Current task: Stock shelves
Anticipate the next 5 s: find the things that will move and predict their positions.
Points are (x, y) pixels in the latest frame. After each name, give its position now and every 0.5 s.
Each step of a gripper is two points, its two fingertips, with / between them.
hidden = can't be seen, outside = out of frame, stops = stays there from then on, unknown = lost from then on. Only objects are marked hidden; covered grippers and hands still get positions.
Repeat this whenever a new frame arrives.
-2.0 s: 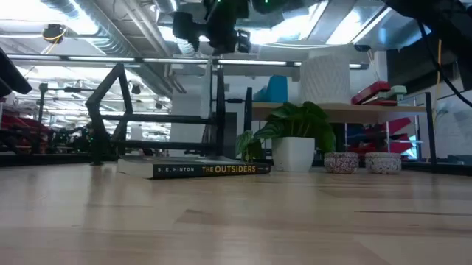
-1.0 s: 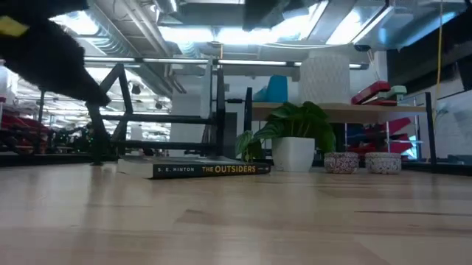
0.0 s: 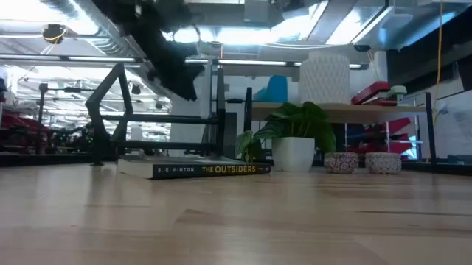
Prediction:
light blue book: (207, 105) (207, 104) (204, 99) (199, 107) (186, 122) (161, 140) (161, 140) (161, 140) hidden hidden hidden
left gripper: (196, 99)/(189, 100) (200, 106)/(196, 107) (191, 101)/(189, 104) (192, 102)/(189, 105) (193, 107)/(190, 110) (184, 108)/(181, 110) (180, 105)/(177, 107) (176, 124)/(172, 125) (175, 125)/(171, 125) (174, 125)/(170, 126) (174, 132)/(170, 133)

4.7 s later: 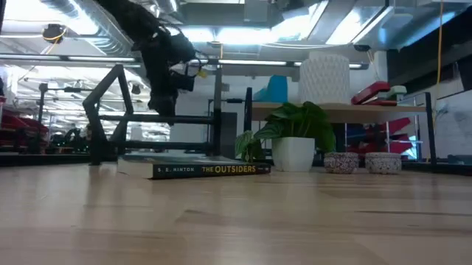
left gripper: (173, 125)/(170, 126) (174, 137)/(170, 138) (174, 149)/(171, 150) (177, 156)/(173, 157) (178, 156)/(174, 157) (181, 155)/(178, 155) (180, 147)/(175, 147) (176, 139)/(172, 139) (173, 131)/(169, 132) (170, 122)/(165, 124) (166, 103)/(161, 103)
right gripper: outside outside outside (242, 17)/(247, 20) (241, 15)/(246, 19) (240, 15)/(245, 18) (240, 14)/(245, 18) (237, 18)/(242, 21) (233, 22)/(239, 26) (229, 27)/(235, 31) (221, 26)/(227, 30)

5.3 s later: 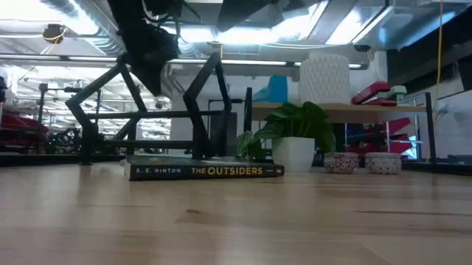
black paperback book: (203, 169) (203, 169) (203, 169) (203, 169) (202, 170) (198, 175) (207, 182) (215, 186) (217, 186) stops
black metal book rack: (149, 113) (149, 113) (149, 113) (150, 113) (149, 112) (133, 104) (122, 98) (123, 94) (126, 93) stops
left gripper: (160, 95)/(155, 96) (145, 63)/(140, 65) (125, 67)/(113, 67) (117, 73)/(106, 73) (115, 77)/(110, 78) (95, 65)/(88, 67) (79, 58)/(68, 62) outside outside outside outside
right gripper: (217, 29)/(223, 32) (220, 79)/(226, 82) (210, 79)/(217, 82) (207, 72)/(215, 76) (218, 60)/(227, 65) outside outside outside outside outside outside

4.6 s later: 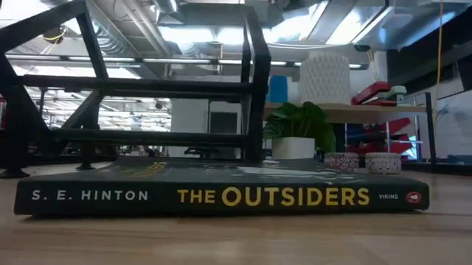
left gripper: outside outside outside (188, 107)/(184, 108) (198, 158)/(192, 158) (196, 156)/(190, 156) (191, 157)/(185, 157) (187, 148)/(181, 148) (190, 113)/(186, 114) (146, 57)/(142, 58) (108, 13)/(103, 15)

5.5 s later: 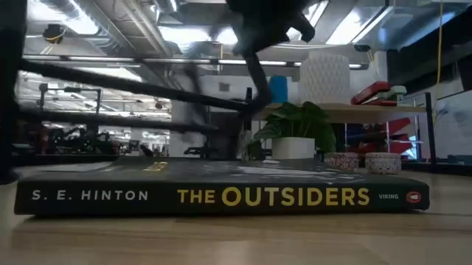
black metal book rack: (130, 92) (140, 86) (164, 65) (168, 74) (169, 90) (170, 106) (167, 116) (160, 116) (160, 116) (167, 120) (167, 120)
left gripper: outside outside outside outside outside outside outside (129, 32)/(123, 35) (132, 105)/(128, 106) (142, 119)/(137, 119) (162, 140)/(156, 141)
right gripper: (233, 52)/(243, 54) (231, 44)/(241, 46) (234, 35)/(243, 38) (236, 52)/(245, 56) (232, 65)/(243, 70) (227, 76)/(240, 82) (221, 81)/(236, 89) (211, 71)/(232, 79) outside outside outside

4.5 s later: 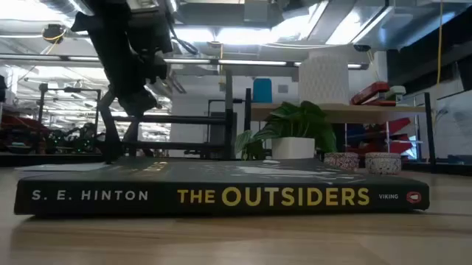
black paperback book: (220, 187) (220, 187) (220, 187) (230, 114) (280, 87) (205, 45) (171, 51) (162, 84) (160, 89) (190, 28) (240, 92)
left gripper: (142, 119)/(137, 119) (162, 140)/(156, 141) (183, 161)/(175, 163) (164, 165)/(155, 168) (139, 136)/(130, 138) outside outside outside outside outside outside
right gripper: outside outside (258, 156)/(320, 227) (258, 90)/(291, 125) (267, 53)/(287, 76) (202, 10)/(213, 19) (172, 25)/(182, 29) (167, 64)/(177, 69) (167, 64)/(177, 70) (184, 3)/(194, 10) (215, 72)/(212, 84)

